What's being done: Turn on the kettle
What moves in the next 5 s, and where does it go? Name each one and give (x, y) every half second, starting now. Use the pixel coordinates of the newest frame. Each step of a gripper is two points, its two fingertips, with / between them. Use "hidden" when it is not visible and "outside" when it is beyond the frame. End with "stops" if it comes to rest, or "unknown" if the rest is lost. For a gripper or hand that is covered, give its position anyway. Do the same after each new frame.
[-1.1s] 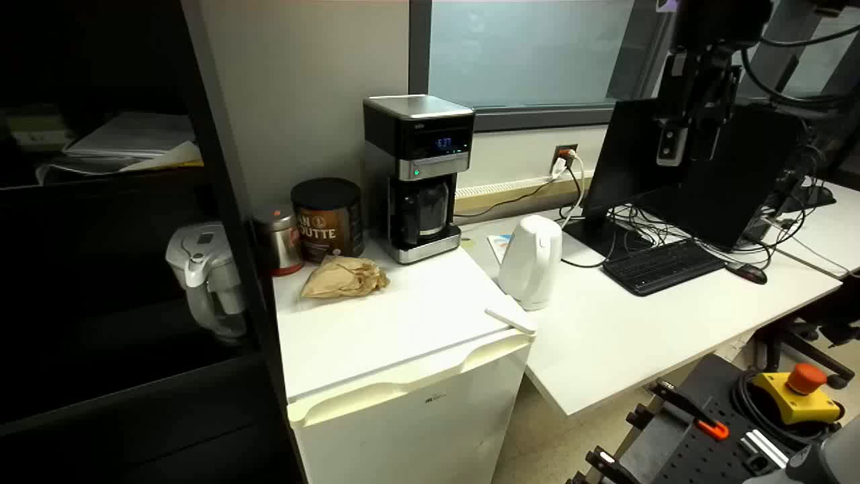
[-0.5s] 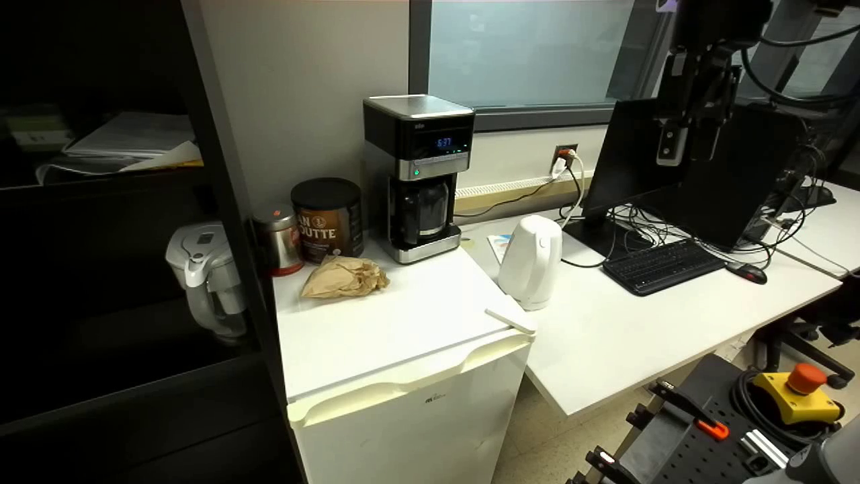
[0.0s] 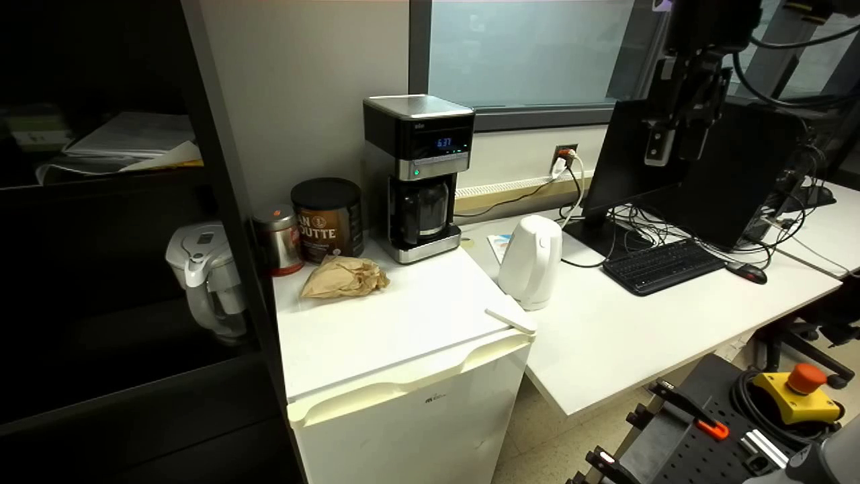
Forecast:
gripper: (687, 159)/(655, 166) (641, 172)/(607, 182) (614, 185)/(582, 195) (583, 203)/(566, 209) (559, 215)/(559, 216) (557, 220)/(557, 220) (554, 224)/(553, 224) (550, 229)/(549, 229) (544, 234)/(544, 234) stops

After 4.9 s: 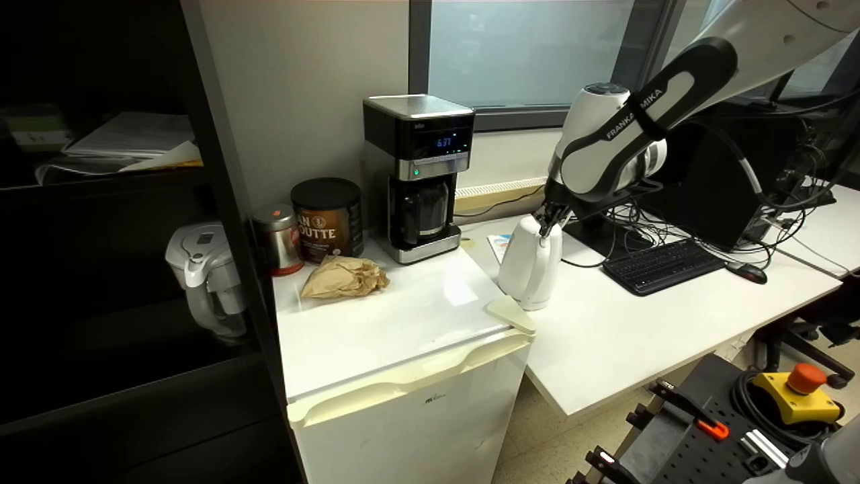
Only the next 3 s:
gripper: (544, 234)/(543, 234) (544, 234)/(544, 234) (545, 236)/(545, 236) (545, 236)/(545, 237) (545, 236)/(545, 236) (550, 217)/(549, 217) (566, 206)/(565, 207)

